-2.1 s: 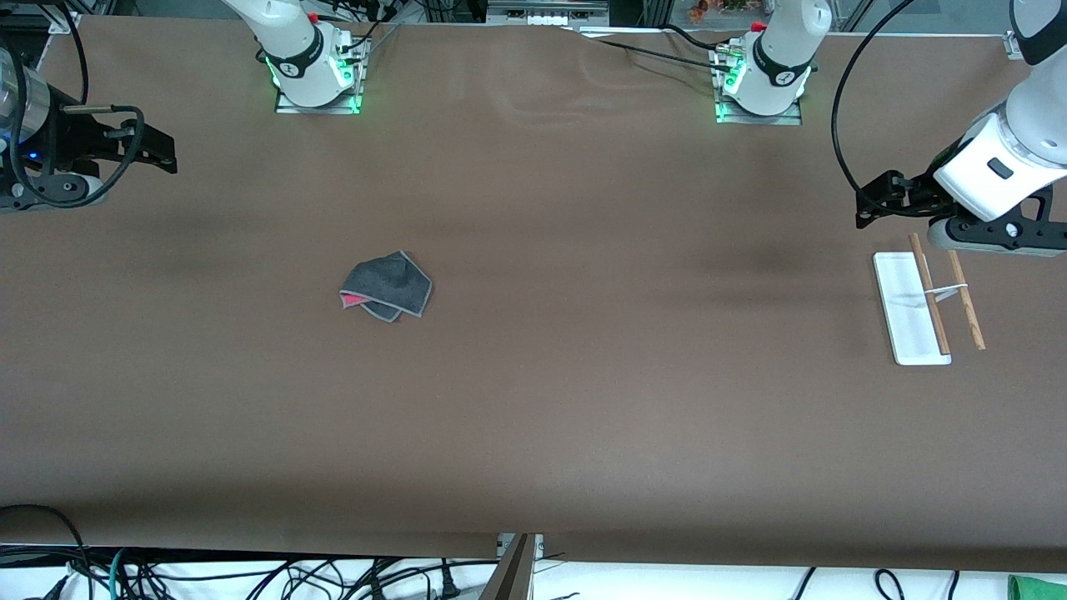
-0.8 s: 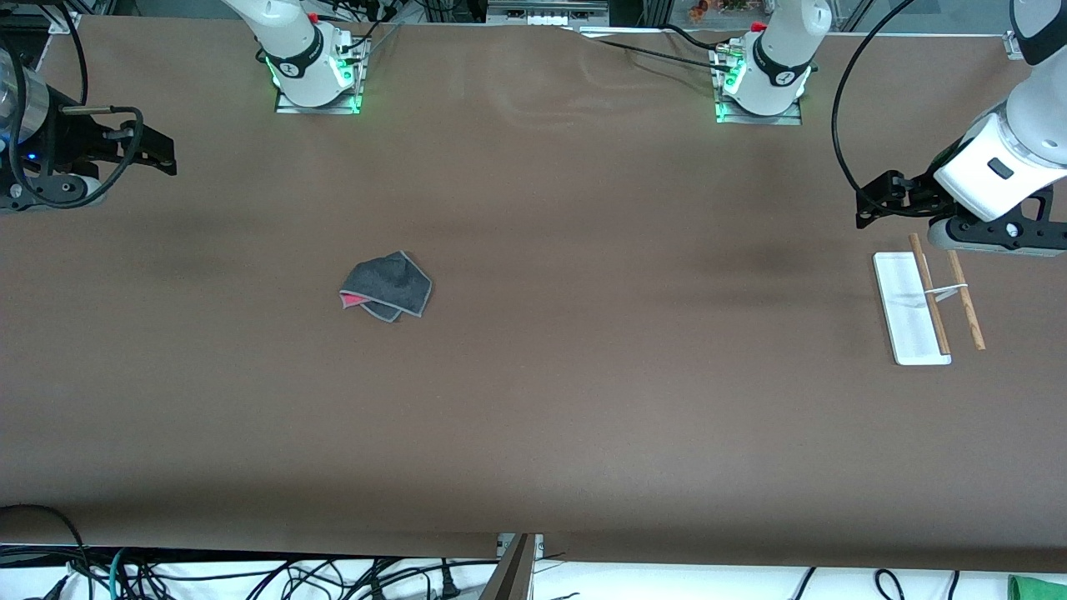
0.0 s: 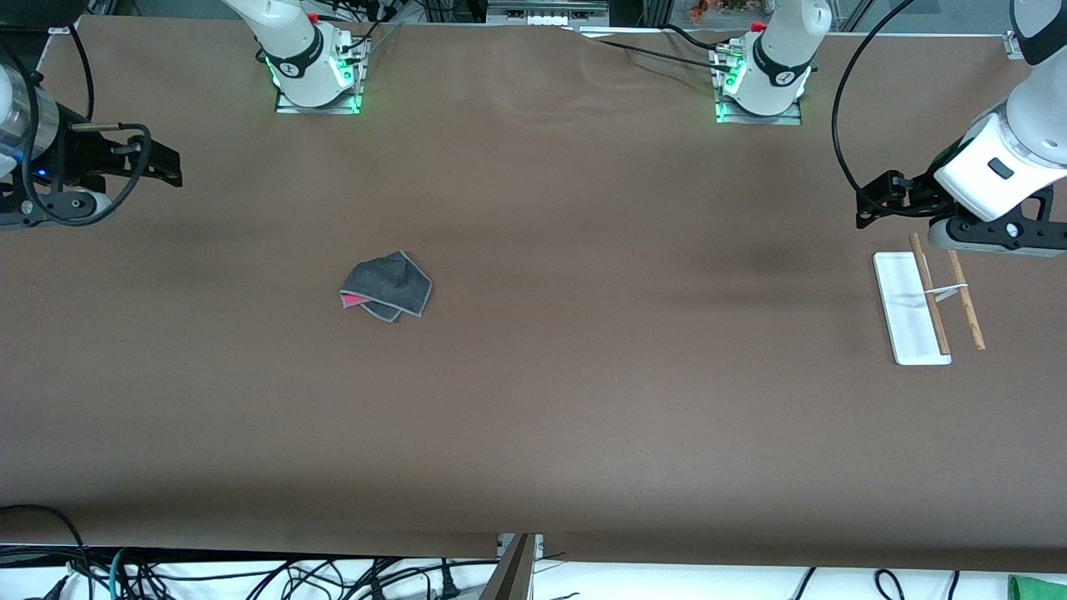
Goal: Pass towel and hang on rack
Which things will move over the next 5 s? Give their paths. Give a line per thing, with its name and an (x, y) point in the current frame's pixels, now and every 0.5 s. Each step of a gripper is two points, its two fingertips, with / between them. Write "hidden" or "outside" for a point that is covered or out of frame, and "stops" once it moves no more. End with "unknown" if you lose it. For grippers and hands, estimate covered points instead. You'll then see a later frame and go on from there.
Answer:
grey and pink towel: (387, 287) (387, 287) (387, 287) (387, 287) (387, 287) (387, 287) (387, 287) (387, 285) (400, 285) (421, 284) (443, 284)
robot's right gripper: (106, 187)/(176, 181) (132, 208)/(197, 202) (166, 232)/(224, 225) (227, 256)/(274, 251) (277, 284)/(317, 286) (298, 288)/(334, 304) (313, 282)/(346, 303) (330, 273)/(353, 287) (345, 272)/(345, 273) (359, 274)/(360, 274) (406, 260)/(407, 260)

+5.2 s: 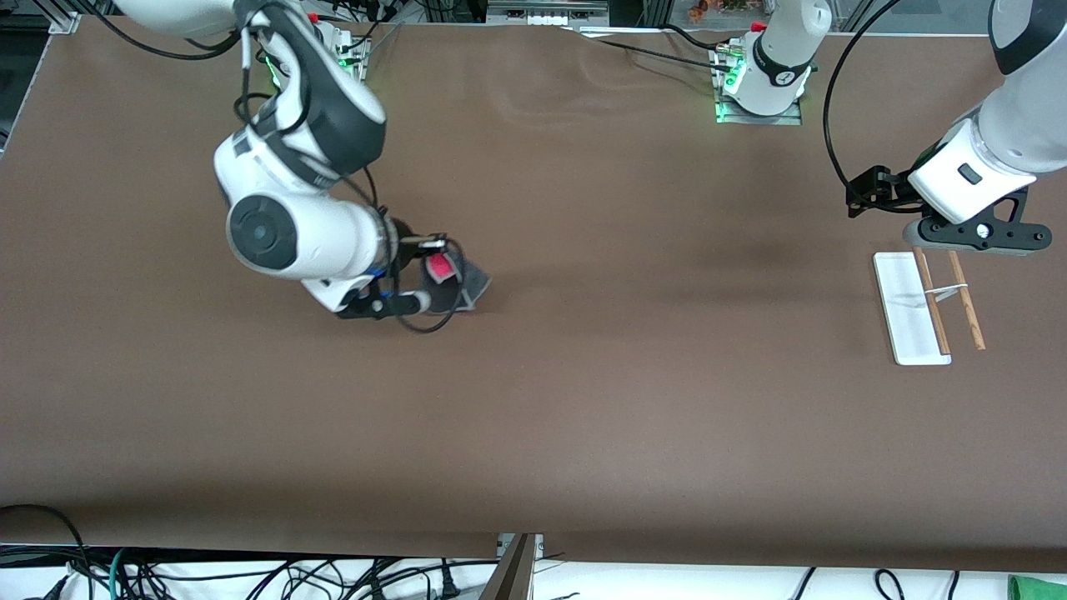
grey and pink towel: (450, 283) (498, 252) (547, 221) (571, 202) (591, 180) (596, 171) (599, 167) (598, 166) (592, 166) (591, 168) (607, 194)
robot's left gripper: (853, 210)/(920, 216) (833, 205)/(900, 213) (831, 204)/(898, 213) (758, 188)/(810, 217) (717, 164)/(738, 217) (696, 156)/(690, 215) (660, 175)/(641, 232) (631, 163)/(601, 212) (614, 157)/(600, 175) (609, 165)/(608, 166) (617, 168)/(616, 169)
robot's right gripper: (430, 250)/(431, 250) (487, 215)/(488, 215) (548, 175)/(549, 174) (580, 158)/(581, 158) (605, 139)/(606, 138) (612, 132)/(613, 131) (616, 122)/(617, 121) (616, 122)/(617, 121) (616, 122)/(617, 121) (614, 125)/(615, 124) (598, 139)/(617, 127)

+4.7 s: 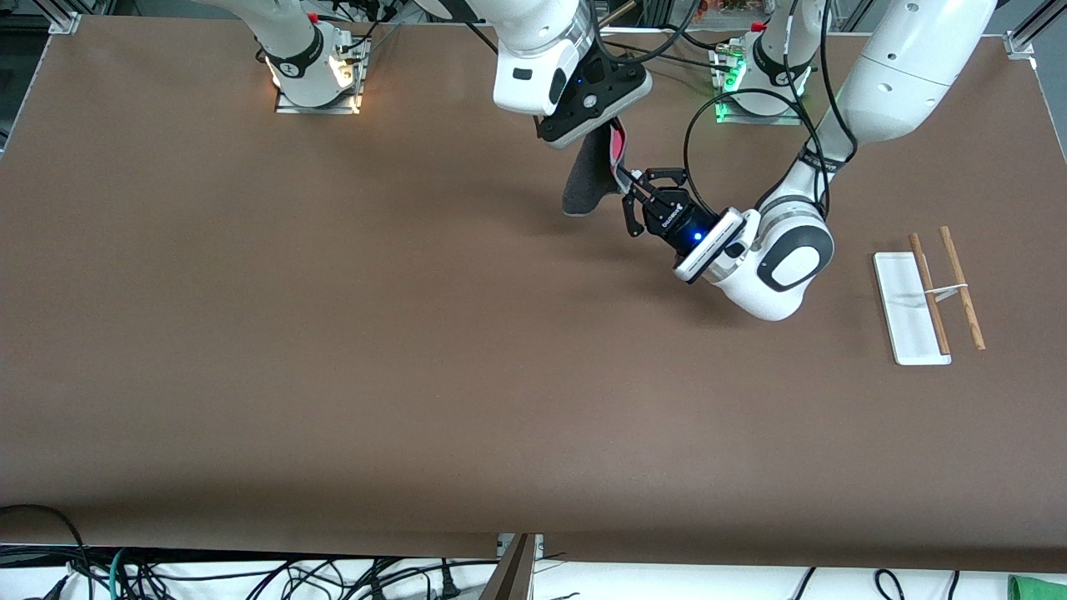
grey and pink towel: (594, 168) (618, 217) (694, 237) (772, 256) (840, 291) (944, 261) (950, 268) (947, 271) (938, 272) stops
robot's left gripper: (614, 166)/(613, 167) (620, 170)/(620, 171) (677, 184)/(676, 185) (792, 205)/(792, 206) (896, 247)/(896, 248) (1008, 229)/(1008, 230) (1030, 252)/(1030, 253) (1028, 269)/(1028, 270) (1011, 277)/(1011, 279) (1045, 271)/(1062, 302) outside
robot's right gripper: (612, 128)/(613, 127) (586, 145)/(624, 120) (502, 197)/(561, 170) (417, 259)/(474, 247) (296, 283)/(352, 279) (179, 259)/(245, 266) (101, 196)/(171, 209) (77, 171)/(150, 178) (82, 173)/(155, 174) stops

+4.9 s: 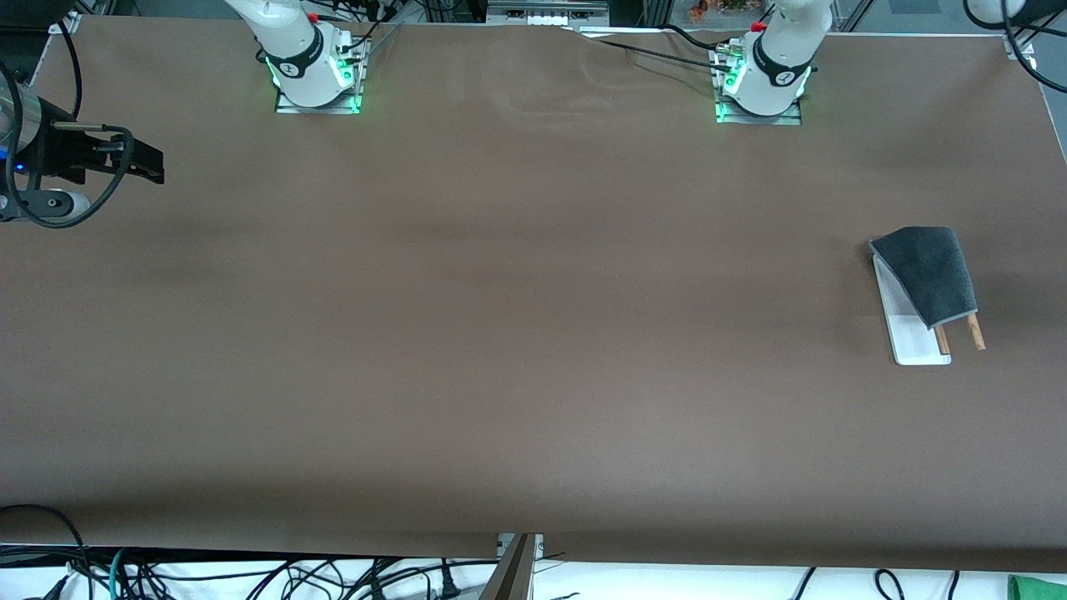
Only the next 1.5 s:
robot's left gripper: outside (993, 281)/(1040, 321) (911, 268)/(968, 292) (819, 220)/(881, 228)

